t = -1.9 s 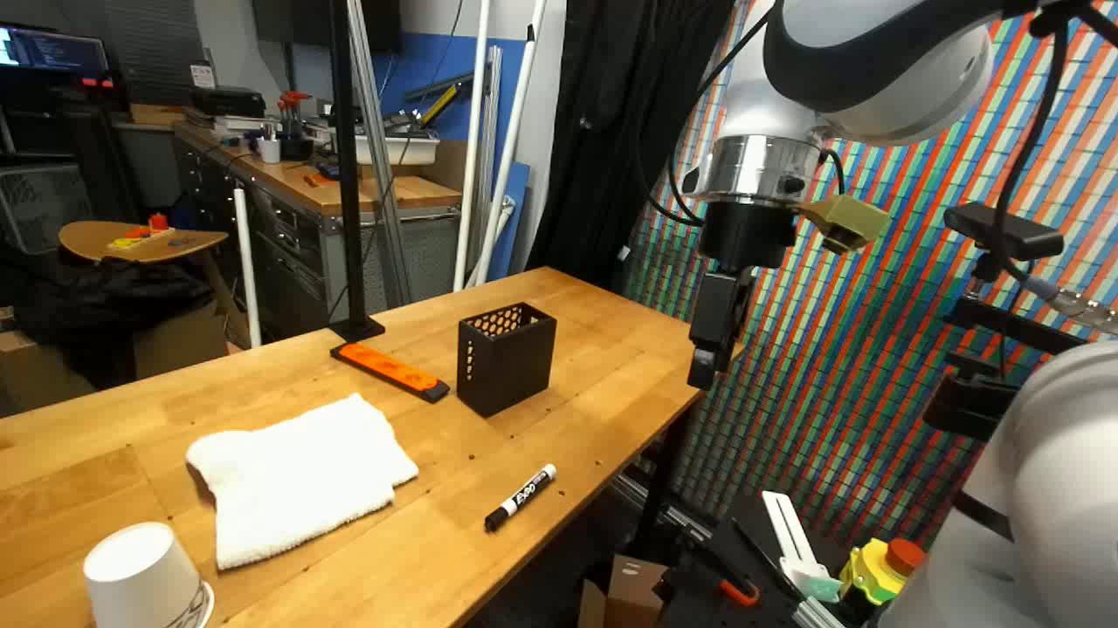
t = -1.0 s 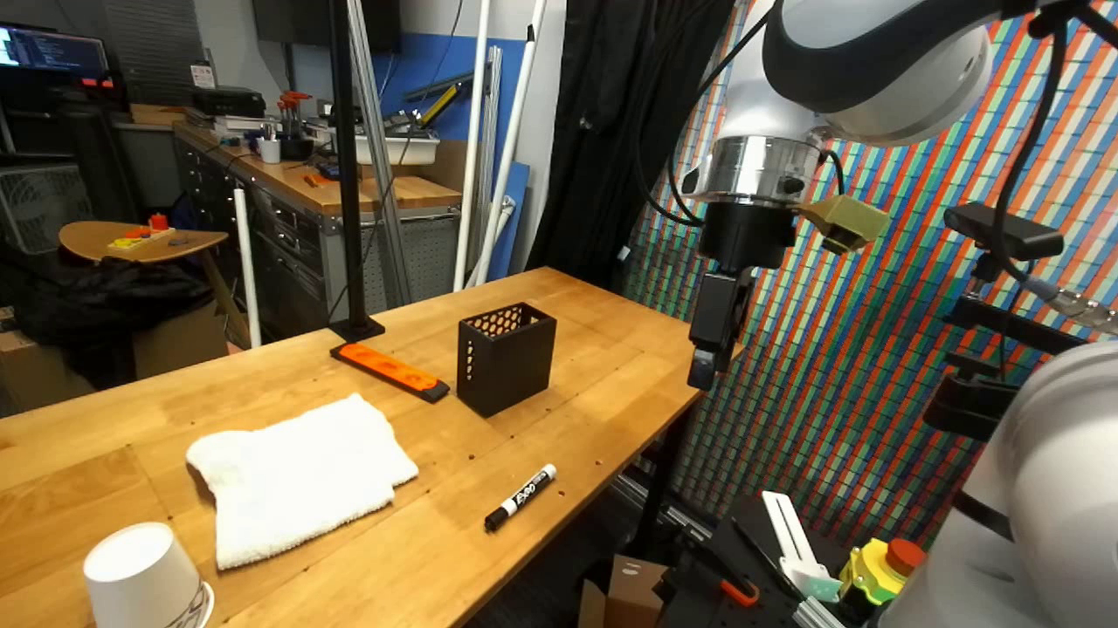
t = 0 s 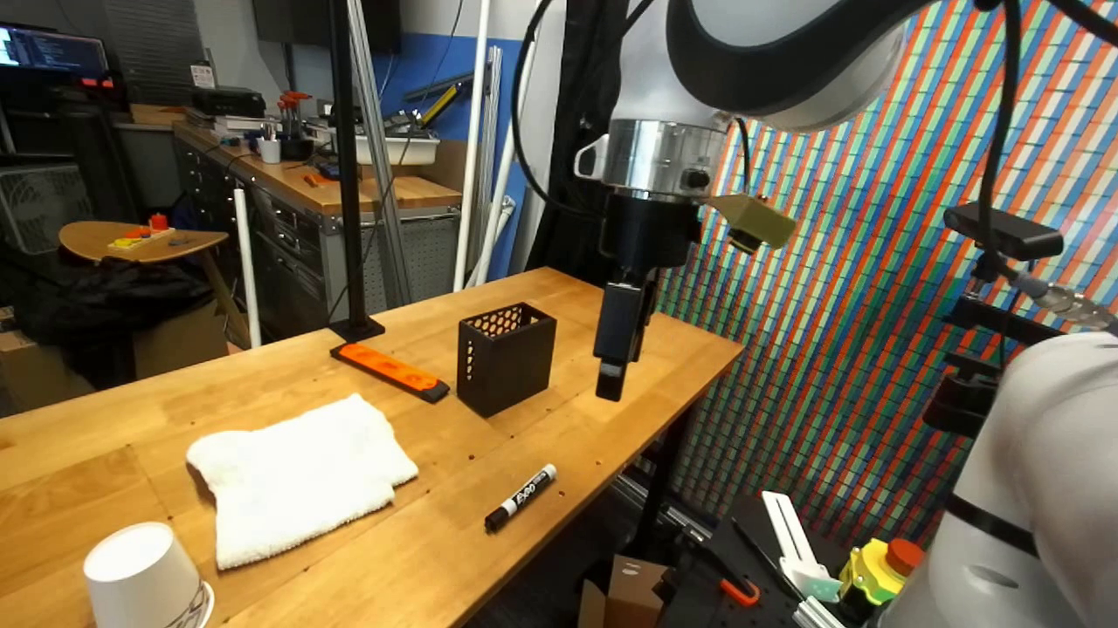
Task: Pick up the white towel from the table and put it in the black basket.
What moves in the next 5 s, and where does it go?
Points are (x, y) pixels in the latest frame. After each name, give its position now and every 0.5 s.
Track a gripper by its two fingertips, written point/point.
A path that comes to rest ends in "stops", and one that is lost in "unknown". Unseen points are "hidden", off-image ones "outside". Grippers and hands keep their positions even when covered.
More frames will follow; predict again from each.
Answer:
white towel: (300, 476) (300, 476) (300, 476) (301, 476) (312, 477) (324, 478) (342, 464) (381, 410) (419, 356) (450, 338) (480, 326)
gripper: (627, 357)/(610, 394) (495, 335)/(471, 386) (383, 316)/(358, 370) (297, 347)/(277, 406) (286, 402)/(278, 461) (323, 444)/(321, 494) (346, 469)/(346, 490) (368, 448)/(367, 456) (416, 343)/(414, 350) (502, 263)/(498, 268) (508, 266)/(501, 271)

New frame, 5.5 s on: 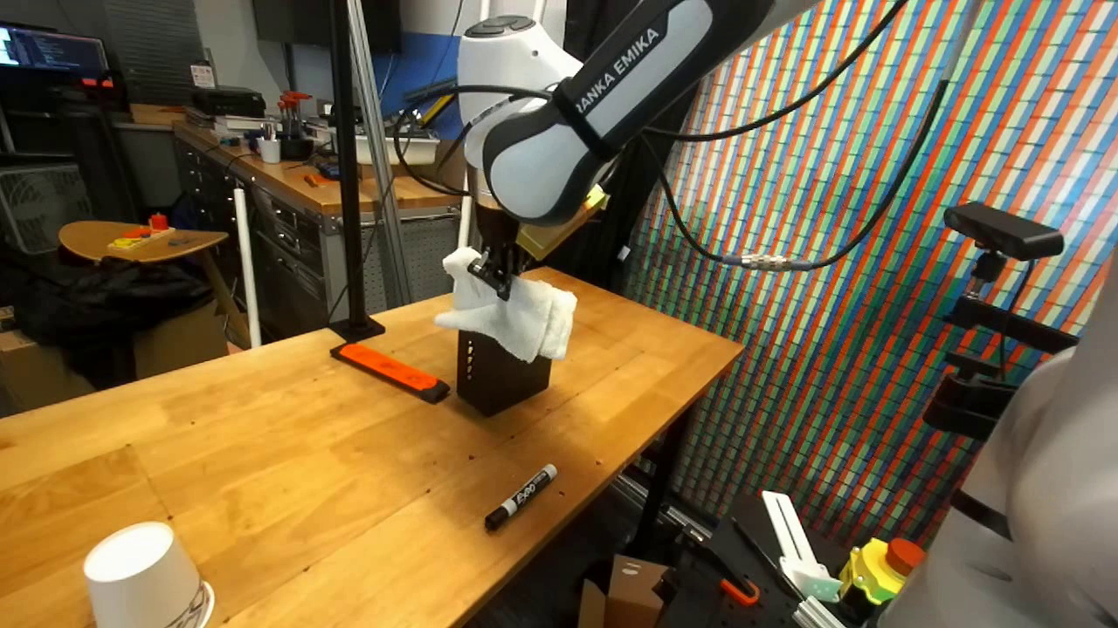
white towel: (512, 312) (506, 324) (499, 336) stops
gripper: (510, 290)/(505, 296) (518, 332)/(513, 338) (507, 352)/(502, 357) (499, 365)/(494, 370) (504, 359)/(495, 367) (501, 315)/(491, 324) (500, 276)/(496, 279) (488, 271)/(483, 276) (483, 281)/(472, 305) (496, 275)/(497, 305) (499, 281)/(506, 312)

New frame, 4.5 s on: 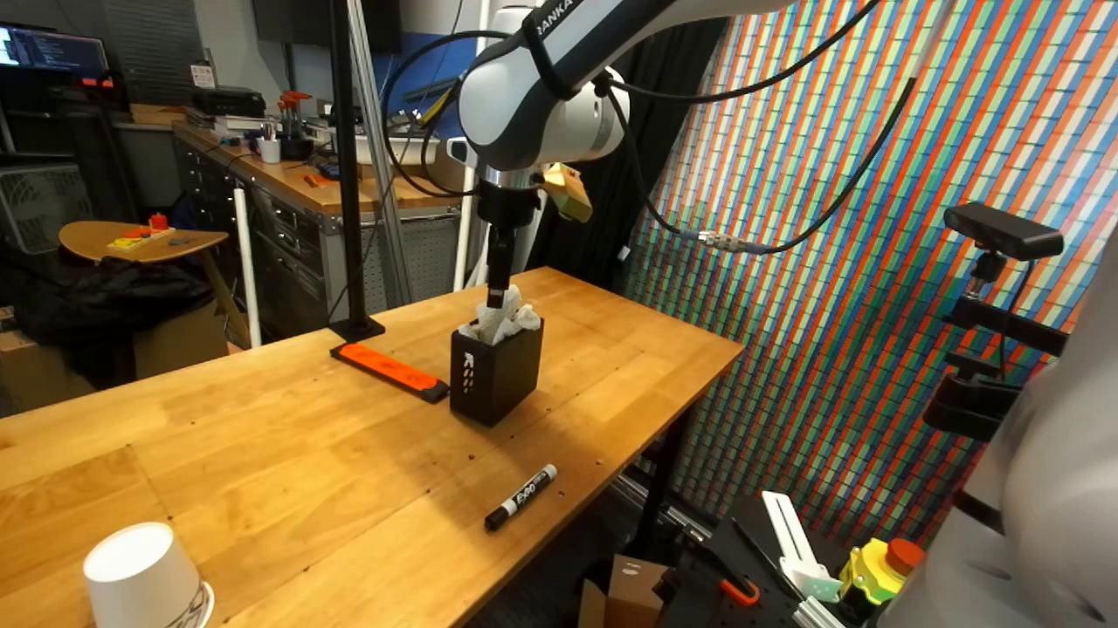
white towel: (498, 340) (498, 344) (498, 345) (498, 345) (499, 356) (500, 369) (501, 372) (503, 373) (496, 376) stops
gripper: (496, 274)/(496, 305) (499, 281)/(506, 311) (497, 296)/(505, 319) (502, 311)/(503, 316) (508, 329)/(508, 330) (510, 352)/(510, 353) (510, 359)/(510, 360) (507, 362)/(506, 363) (500, 356)/(498, 357) (503, 365)/(502, 366) (505, 382)/(503, 383)

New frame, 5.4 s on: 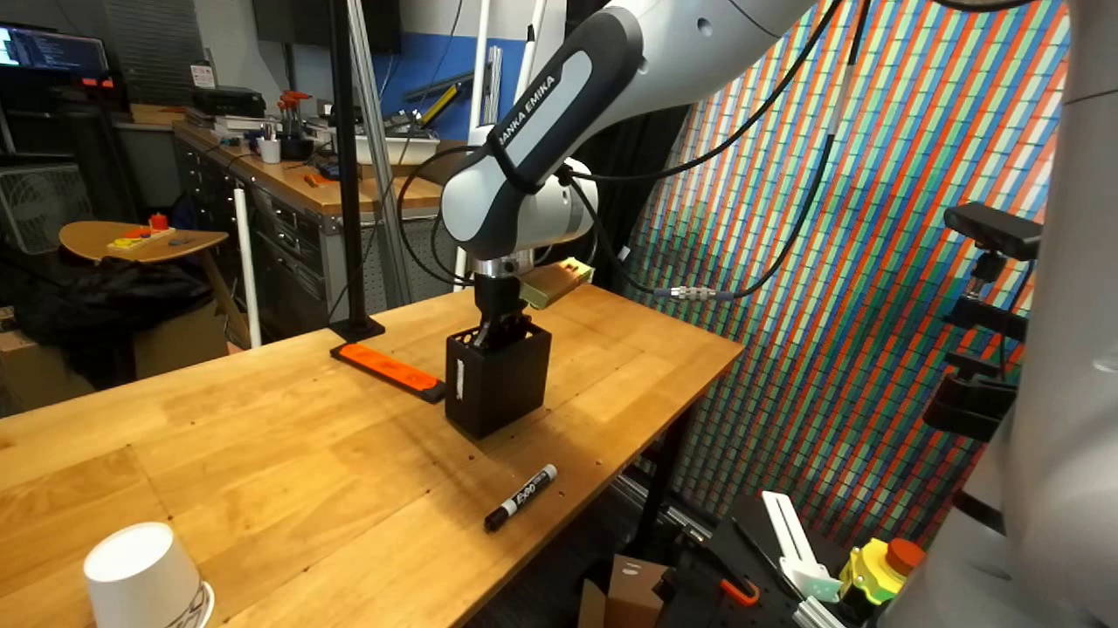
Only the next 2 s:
gripper: (505, 382)/(503, 383) (512, 362)/(510, 364) (549, 288)/(532, 302) (590, 257)/(560, 278) (588, 265)/(558, 287)

